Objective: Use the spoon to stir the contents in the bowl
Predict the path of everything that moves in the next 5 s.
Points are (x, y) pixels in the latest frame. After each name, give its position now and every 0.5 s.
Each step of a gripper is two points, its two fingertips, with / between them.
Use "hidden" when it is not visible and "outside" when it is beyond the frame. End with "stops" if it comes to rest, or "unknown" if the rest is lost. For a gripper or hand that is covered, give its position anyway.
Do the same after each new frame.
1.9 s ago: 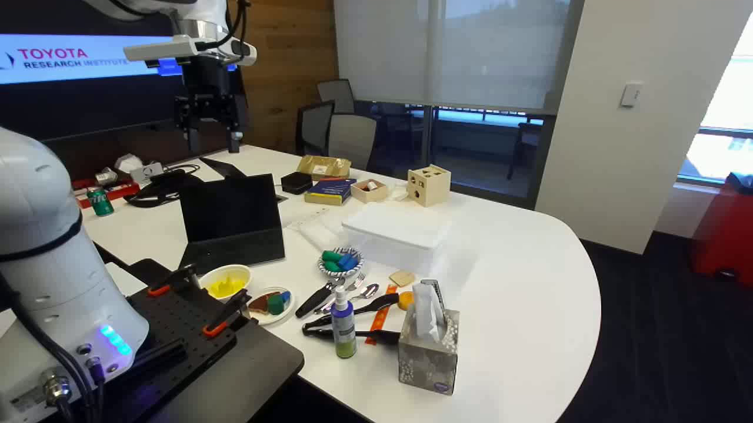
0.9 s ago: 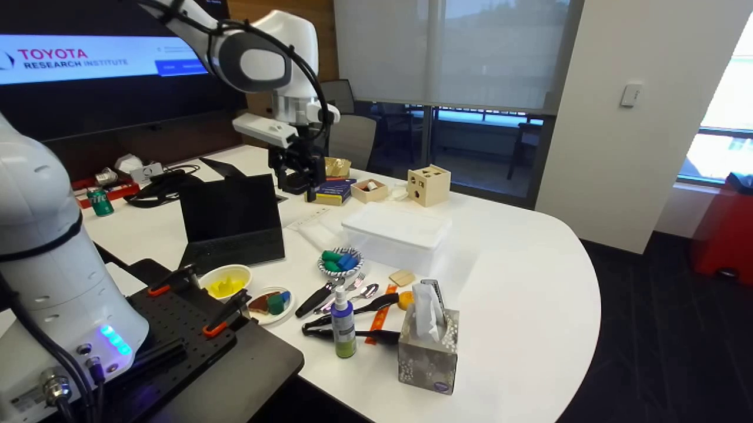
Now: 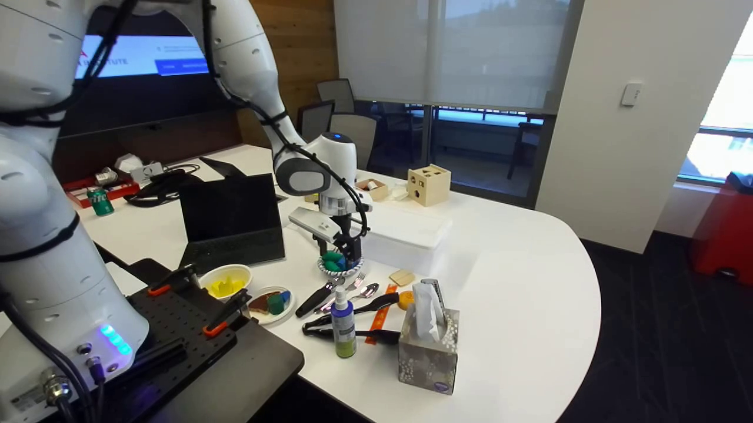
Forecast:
gripper: (349, 268)/(325, 255) (361, 294)/(337, 283) (361, 301)/(339, 292) (355, 305)/(346, 301) (352, 308)/(351, 307) (353, 309)/(350, 307) (360, 316)/(343, 307) (361, 317)/(342, 307) (356, 315)/(350, 312) (354, 314)/(352, 313) (352, 304)/(350, 303)

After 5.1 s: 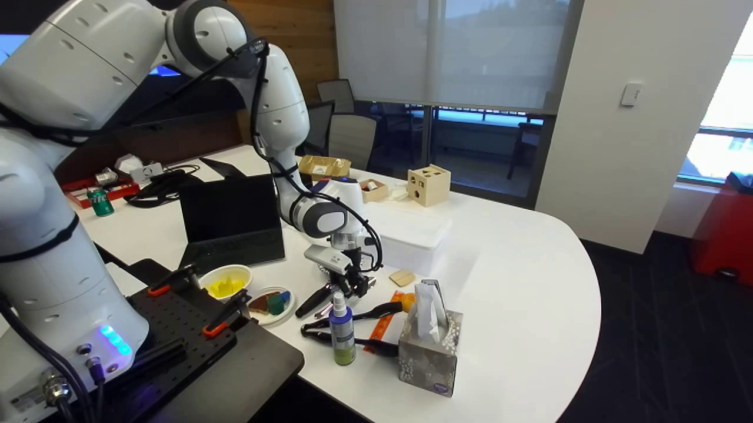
metal spoon: (342, 300) (342, 300) (342, 300) (346, 300) (349, 300) (349, 300) (349, 300) (349, 299) (348, 299) (345, 295) (333, 276)
gripper: (351, 299)/(349, 298) (339, 287)/(337, 286) (335, 284)/(333, 283) (333, 291)/(327, 288) (337, 291)/(335, 291) (357, 297)/(341, 291) (365, 300)/(341, 291) (357, 305)/(344, 300) (349, 304)/(347, 303) (350, 305)/(348, 304) (343, 289)/(341, 288)

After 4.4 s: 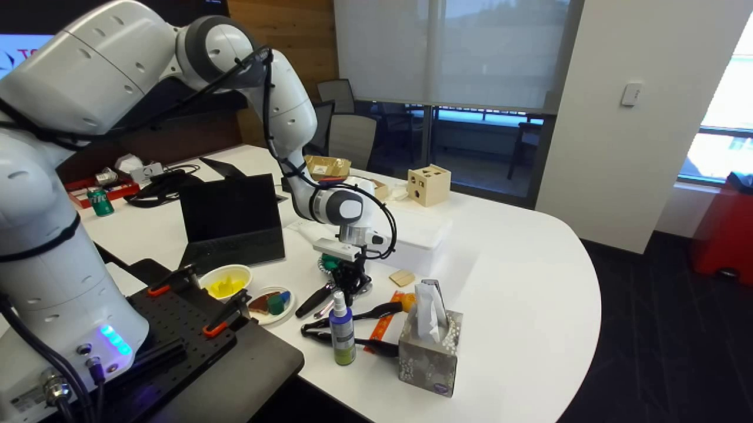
metal spoon: (347, 298) (335, 280) (324, 261) (319, 254) (321, 256) (320, 256) (316, 255) (312, 247) (309, 240) (308, 247) (312, 258)
gripper: (349, 304)/(347, 304) (347, 295)/(345, 294) (324, 262)/(322, 260) (312, 255)/(311, 253) (318, 259)/(317, 257) (318, 258)/(317, 256) (313, 257)/(313, 255) (301, 244)/(302, 241) (305, 242)/(306, 239) (301, 246)/(301, 244) (308, 258)/(309, 256)

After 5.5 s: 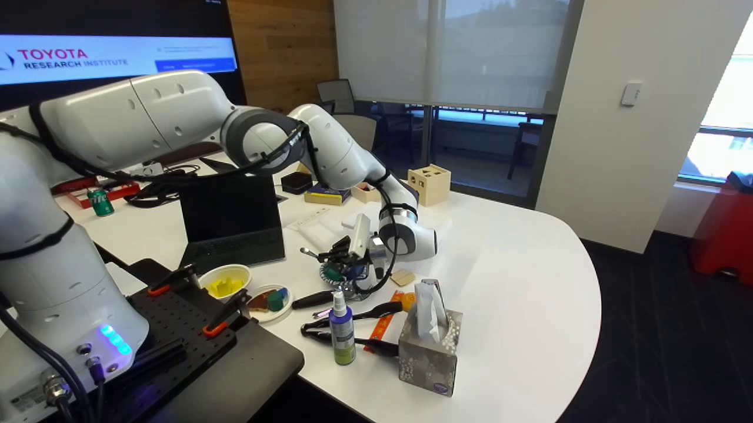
metal spoon: (322, 260) (319, 250) (314, 256) (318, 268) (321, 260) (315, 256) (309, 251) (318, 258) (328, 258) (326, 261) (322, 263)
gripper: (319, 261)/(320, 259) (314, 250)/(315, 248) (309, 256)/(310, 254) (315, 271)/(316, 269) (318, 261)/(318, 258) (307, 246)/(308, 244) (306, 253)/(307, 251) (314, 260)/(315, 258) (326, 262)/(327, 260) (319, 242)/(319, 240) (317, 252)/(317, 250)

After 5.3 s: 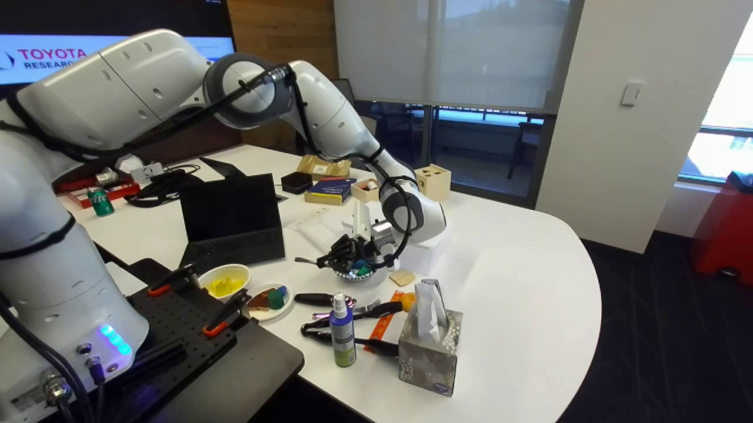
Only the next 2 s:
metal spoon: (320, 264) (322, 278) (324, 288) stops
gripper: (319, 267)/(319, 264) (319, 282)/(319, 280) (316, 290)/(317, 276) (317, 262)/(308, 244) (310, 231)/(289, 221)

